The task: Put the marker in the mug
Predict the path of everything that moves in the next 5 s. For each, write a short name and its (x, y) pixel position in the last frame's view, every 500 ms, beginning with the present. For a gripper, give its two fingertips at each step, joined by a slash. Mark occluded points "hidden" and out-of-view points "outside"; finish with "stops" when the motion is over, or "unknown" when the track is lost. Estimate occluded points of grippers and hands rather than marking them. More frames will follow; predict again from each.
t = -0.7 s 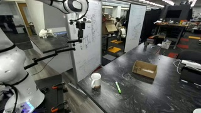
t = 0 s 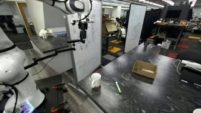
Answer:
gripper: (84, 43)/(82, 42) (100, 50)/(94, 49) (113, 58)/(103, 57) (120, 66)/(110, 66) (121, 69)/(111, 69) (122, 70)/(112, 70) (122, 77)/(113, 78) (123, 83)/(114, 84) (126, 87)/(117, 88) (124, 90)/(118, 91) (123, 91)/(121, 91)

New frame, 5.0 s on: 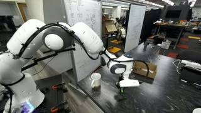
green marker: (121, 88) (124, 85) (123, 82) (110, 78) (101, 74) (98, 72) (98, 73) (98, 75) (97, 77) (96, 80) (96, 80)
gripper: (123, 91)/(121, 91) (127, 88)/(125, 89) (126, 87)/(124, 87) (112, 82)/(110, 82) (101, 77)/(99, 77) (99, 74)/(97, 75) (98, 76)/(95, 77) (101, 76)/(99, 77) (104, 75)/(98, 76) (106, 71)/(96, 72) (105, 66)/(96, 67)

